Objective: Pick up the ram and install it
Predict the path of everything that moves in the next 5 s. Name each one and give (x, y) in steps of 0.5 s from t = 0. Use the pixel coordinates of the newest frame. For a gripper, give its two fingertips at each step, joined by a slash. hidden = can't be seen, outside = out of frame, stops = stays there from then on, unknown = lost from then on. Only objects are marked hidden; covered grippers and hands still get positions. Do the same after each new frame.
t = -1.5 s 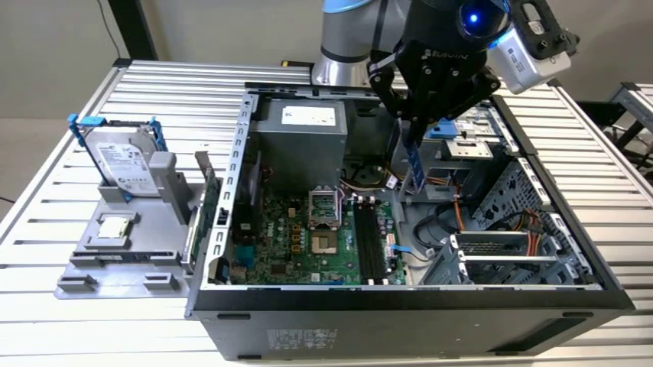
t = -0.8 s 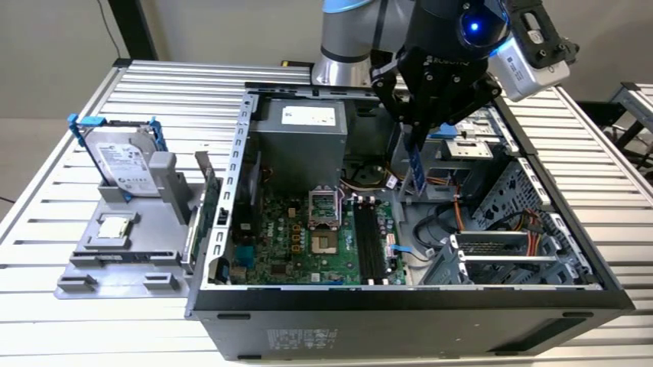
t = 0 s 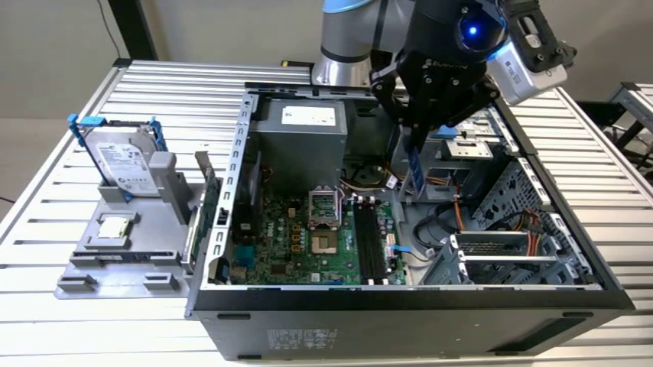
blue RAM stick: (412, 155) (411, 159) (409, 163) (407, 169) (405, 175) (404, 181) (402, 186) (400, 191) (399, 196) (397, 201) (395, 206)
gripper: (411, 148)/(411, 148) (410, 151)/(410, 151) (408, 156)/(408, 156) (406, 161)/(406, 161) (404, 167)/(404, 167) (402, 171)/(402, 171) (401, 176)/(401, 176) (399, 180)/(399, 180) (398, 185)/(398, 185) (396, 189)/(396, 189) (395, 193)/(395, 193)

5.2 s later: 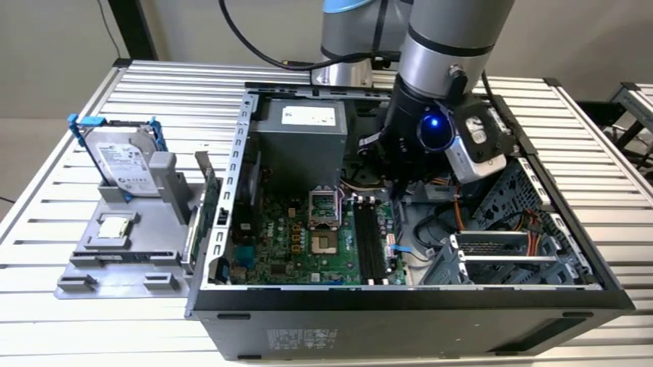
blue RAM stick: (394, 208) (392, 212) (391, 216) (390, 220) (388, 225) (387, 228) (387, 232) (386, 235) (386, 238) stops
gripper: (394, 195)/(394, 195) (393, 199)/(393, 199) (389, 203)/(389, 203) (385, 207)/(385, 207) (385, 210)/(385, 210) (386, 214)/(386, 214) (386, 216)/(386, 216) (385, 219)/(385, 219) (385, 225)/(385, 225) stops

